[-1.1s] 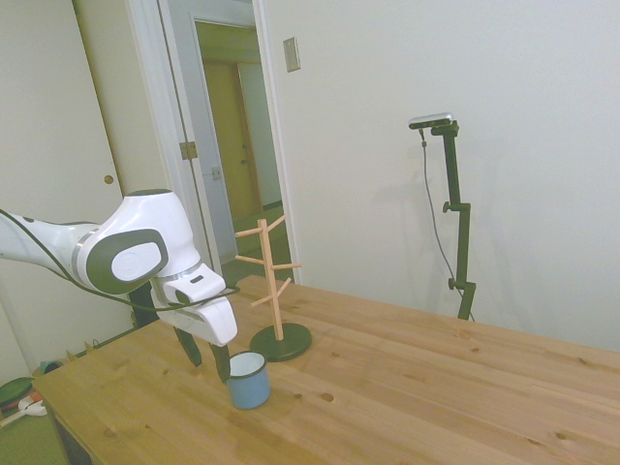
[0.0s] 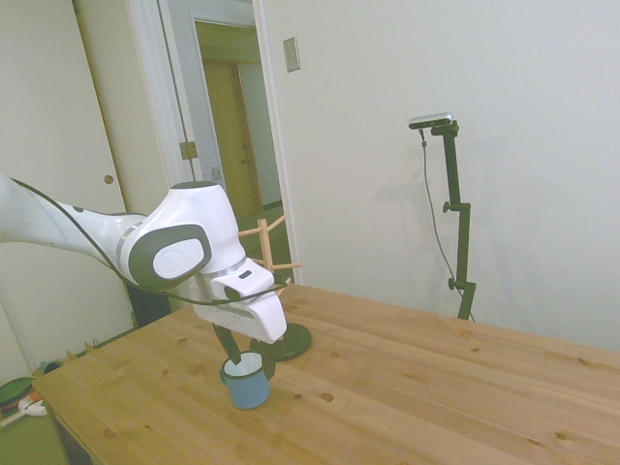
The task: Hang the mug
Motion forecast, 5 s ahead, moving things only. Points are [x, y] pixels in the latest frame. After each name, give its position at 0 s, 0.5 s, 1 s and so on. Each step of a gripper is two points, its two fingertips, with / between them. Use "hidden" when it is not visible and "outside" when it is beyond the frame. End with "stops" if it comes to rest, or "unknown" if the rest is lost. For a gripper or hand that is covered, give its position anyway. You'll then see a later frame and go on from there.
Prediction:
blue enamel mug: [246, 381] [246, 381] [246, 381] [246, 381] [246, 379] [248, 367] [251, 341] [255, 316] [256, 314] stops
gripper: [267, 373]/[238, 360] [269, 373]/[240, 362] [271, 377]/[243, 366] [269, 381]/[251, 373] [264, 387]/[255, 384] [262, 380]/[262, 380] [265, 343]/[265, 343] [271, 318]/[271, 318] [271, 316]/[271, 316] stops

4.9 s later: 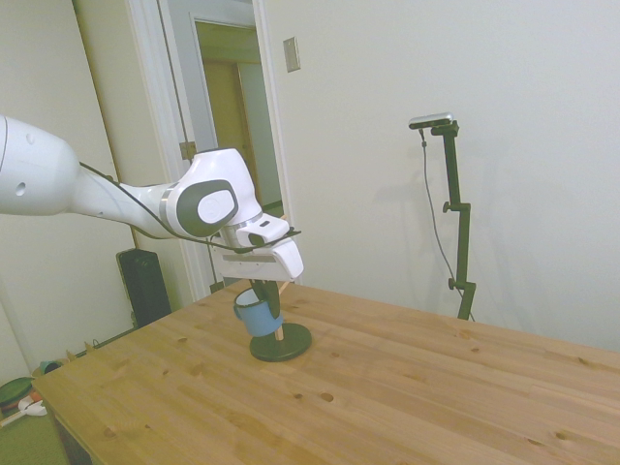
blue enamel mug: [258, 311] [257, 311] [256, 311] [255, 310] [258, 304] [261, 303] stops
gripper: [275, 313]/[275, 313] [274, 313]/[274, 313] [272, 314]/[272, 314] [271, 313]/[271, 313] [273, 306]/[273, 306] [277, 305]/[277, 305] [278, 302]/[278, 302] [281, 305]/[281, 305] stops

